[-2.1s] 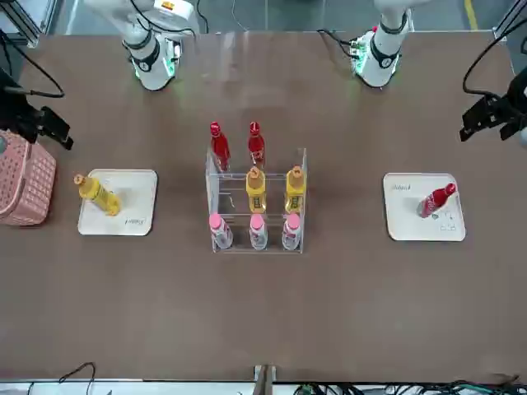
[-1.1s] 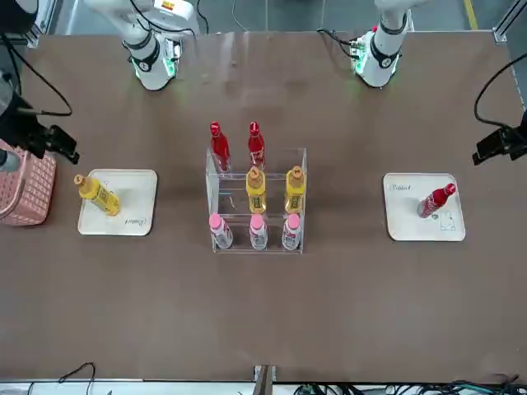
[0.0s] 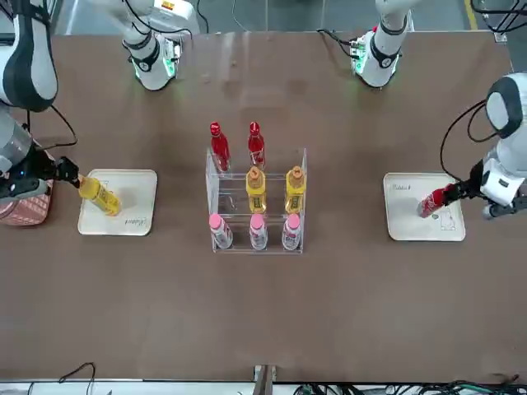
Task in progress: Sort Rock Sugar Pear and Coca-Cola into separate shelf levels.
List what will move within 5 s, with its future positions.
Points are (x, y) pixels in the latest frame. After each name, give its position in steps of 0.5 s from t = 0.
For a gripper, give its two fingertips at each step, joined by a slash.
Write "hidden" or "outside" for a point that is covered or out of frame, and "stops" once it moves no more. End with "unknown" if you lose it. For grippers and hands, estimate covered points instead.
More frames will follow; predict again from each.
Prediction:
yellow pear drink bottle: (99, 196) (99, 196) (99, 196) (99, 196) (99, 196) (99, 196) (99, 196) (99, 196) (99, 195) (101, 185) (113, 171)
red Coca-Cola bottle: (436, 201) (436, 201) (436, 201) (435, 201) (435, 202) (432, 197) (428, 191) (420, 183) (387, 168) (336, 145) (300, 133)
left gripper: (78, 187)/(82, 177) (82, 187)/(85, 177) (86, 188)/(90, 178) (88, 187)/(91, 178) (89, 186)/(92, 179) (88, 186)/(91, 179) (87, 187)/(89, 180) (86, 188)/(87, 181) (85, 188)/(88, 181) (86, 180)/(89, 172) (99, 163)/(102, 154)
right gripper: (445, 200)/(443, 190) (442, 199)/(440, 189) (441, 197)/(438, 188) (442, 197)/(439, 189) (443, 196)/(440, 189) (441, 190)/(438, 184) (438, 183)/(436, 177) (431, 174)/(428, 168) (399, 156)/(394, 150) (346, 130)/(340, 126) (304, 117)/(297, 114)

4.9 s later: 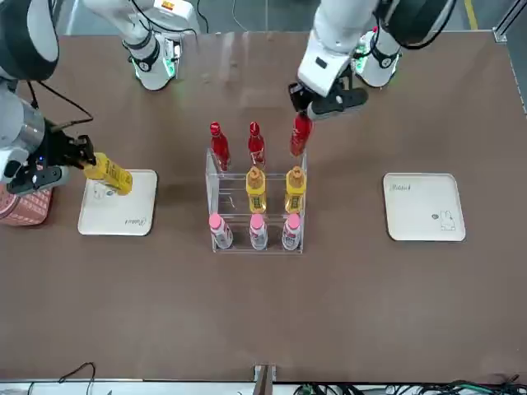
yellow pear drink bottle: (107, 173) (137, 164) (169, 154) (178, 163) (194, 169) (207, 173) (213, 176) (220, 180) (220, 183) (221, 190) (223, 191)
red Coca-Cola bottle: (301, 132) (296, 139) (286, 146) (289, 149) (291, 151) (292, 151) stops
left gripper: (92, 166)/(95, 157) (126, 151)/(129, 142) (161, 140)/(166, 132) (169, 148)/(173, 140) (186, 155)/(191, 148) (199, 160)/(204, 152) (206, 163)/(211, 156) (213, 166)/(218, 159) (215, 170)/(219, 162) (217, 177)/(221, 169) (213, 182)/(217, 171)
right gripper: (305, 115)/(298, 112) (299, 123)/(292, 120) (287, 132)/(279, 129) (289, 136)/(281, 133) (290, 140)/(281, 137) (301, 148)/(291, 144) (319, 160)/(310, 152) (336, 171)/(329, 161) (402, 189)/(398, 179) (448, 187)/(445, 177) (464, 176)/(461, 166)

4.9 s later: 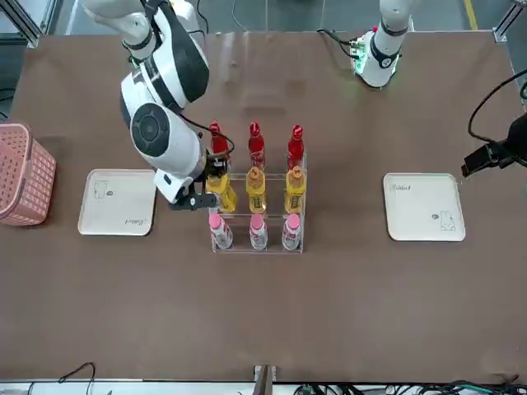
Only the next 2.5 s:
left gripper: (219, 179)/(223, 169) (189, 192)/(192, 182) (158, 205)/(161, 195) (122, 219)/(124, 208) (85, 210)/(88, 199) (48, 142)/(51, 132)
right gripper: (464, 177)/(461, 167) (464, 171)/(461, 161) (464, 165)/(461, 155) (460, 160)/(458, 149) (459, 156)/(457, 146) (460, 150)/(458, 140)

